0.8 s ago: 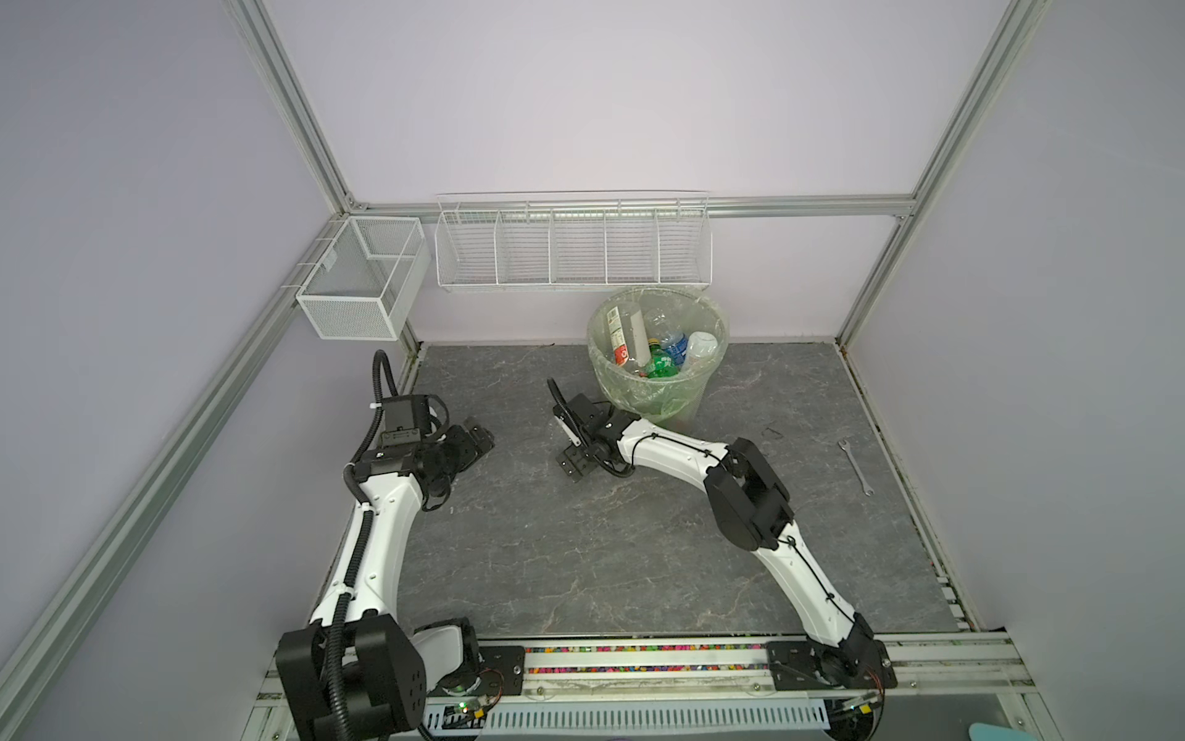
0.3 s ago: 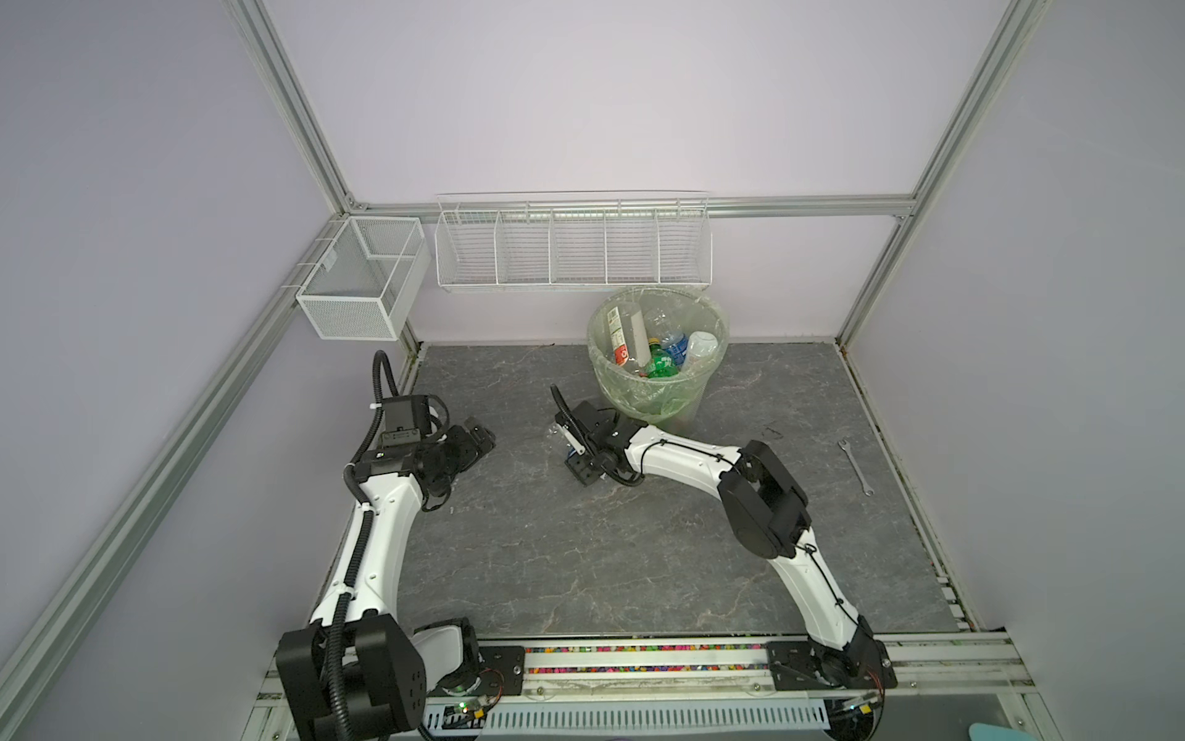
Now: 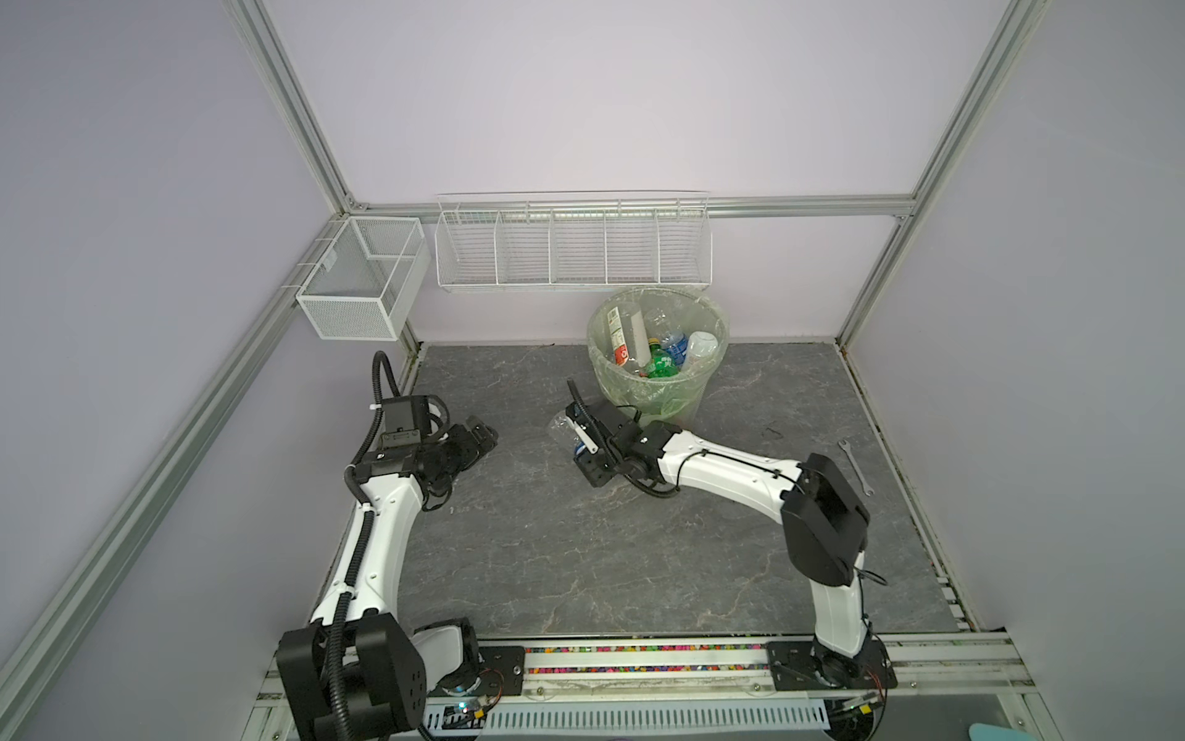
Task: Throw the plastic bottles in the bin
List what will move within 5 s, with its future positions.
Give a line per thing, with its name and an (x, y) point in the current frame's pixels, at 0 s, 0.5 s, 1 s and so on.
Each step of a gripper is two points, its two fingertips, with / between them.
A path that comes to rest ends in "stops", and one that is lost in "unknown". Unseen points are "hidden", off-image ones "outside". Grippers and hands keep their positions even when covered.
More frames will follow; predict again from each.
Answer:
clear plastic bottle with blue label: (576, 441) (609, 435) (652, 409) (688, 356) (677, 312) (668, 319) (665, 333) stops
robot's left gripper: (460, 467)/(496, 434) (468, 466)/(501, 434) (469, 465)/(502, 432) (469, 465)/(502, 432) (467, 466)/(501, 433) (463, 464)/(498, 432) (463, 464)/(497, 431) (443, 470)/(477, 435) (406, 471)/(446, 438) (406, 467)/(449, 438) (411, 455)/(454, 431)
robot's right gripper: (581, 465)/(603, 447) (614, 465)/(638, 448) (649, 445)/(680, 428) (687, 376)/(724, 364) (671, 339)/(705, 328) (651, 325)/(694, 311) (691, 339)/(737, 328) (739, 390)/(785, 388) (763, 419)/(809, 421) (777, 428)/(823, 434) (801, 430)/(845, 441)

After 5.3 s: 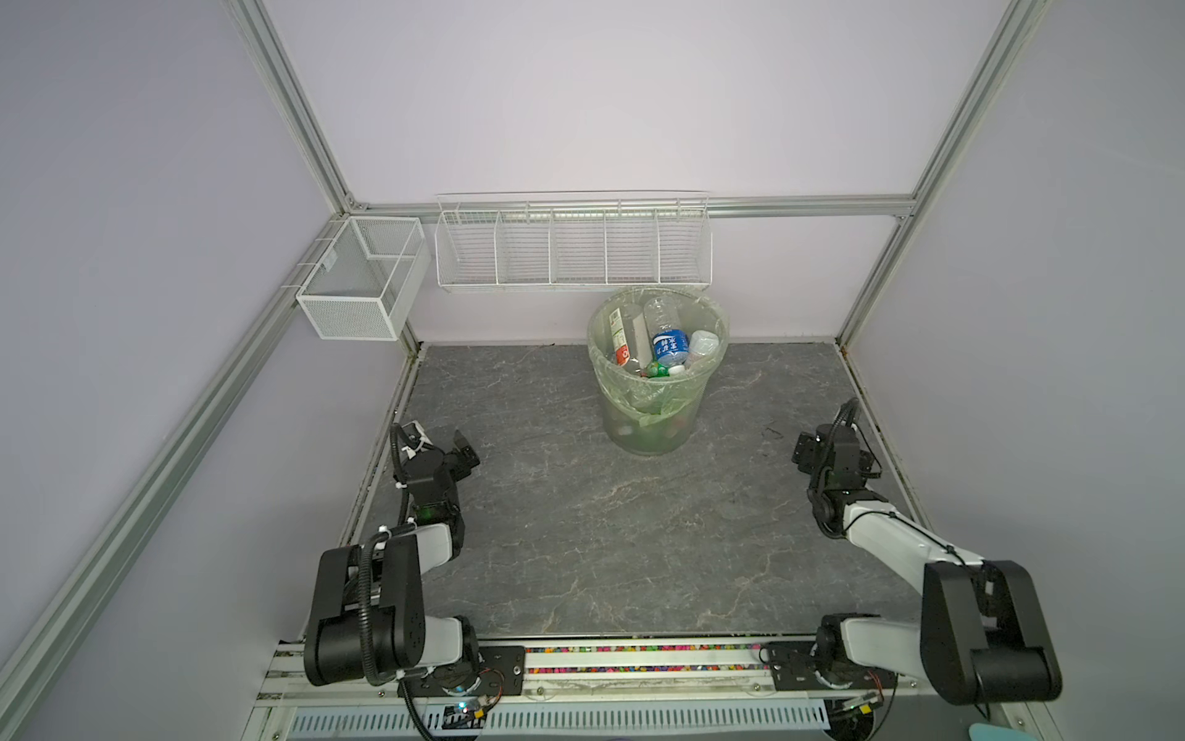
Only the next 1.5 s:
robot's left gripper: (415, 455)/(459, 434) (438, 449)/(483, 436) stops
robot's right gripper: (811, 437)/(855, 451) (810, 440)/(853, 454) (772, 448)/(812, 450) (771, 440)/(811, 441)

